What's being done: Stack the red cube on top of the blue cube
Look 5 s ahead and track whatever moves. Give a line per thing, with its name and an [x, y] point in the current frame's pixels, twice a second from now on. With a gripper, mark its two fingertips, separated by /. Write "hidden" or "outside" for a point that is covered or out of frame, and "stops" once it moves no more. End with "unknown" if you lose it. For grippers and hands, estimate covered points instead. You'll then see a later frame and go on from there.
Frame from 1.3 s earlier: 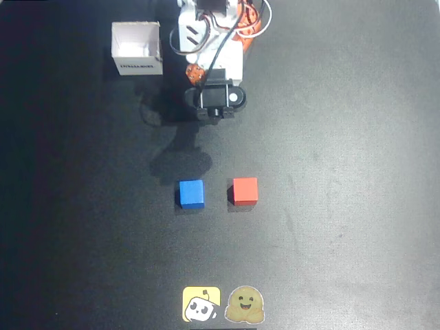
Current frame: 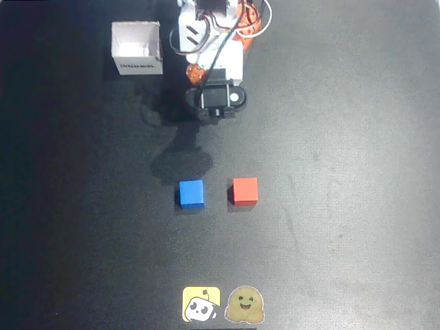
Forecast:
robot gripper: [212, 121]/[219, 122] [213, 144]/[230, 146] [214, 167]/[241, 170] [215, 185]/[253, 184] [218, 190]/[256, 187] [223, 187]/[252, 185] [219, 185]/[243, 184] [201, 183]/[226, 184] [184, 182]/[209, 184] [179, 182]/[204, 184] [177, 183]/[203, 185]

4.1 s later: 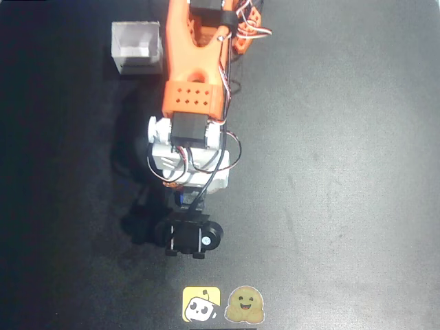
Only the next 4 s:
robot gripper: [181, 181]/[206, 184] [179, 182]/[204, 184] [176, 183]/[203, 185] [179, 177]/[203, 180] [185, 168]/[206, 170] [191, 159]/[208, 160] [195, 146]/[208, 147] [199, 132]/[209, 134] [202, 122]/[209, 123]

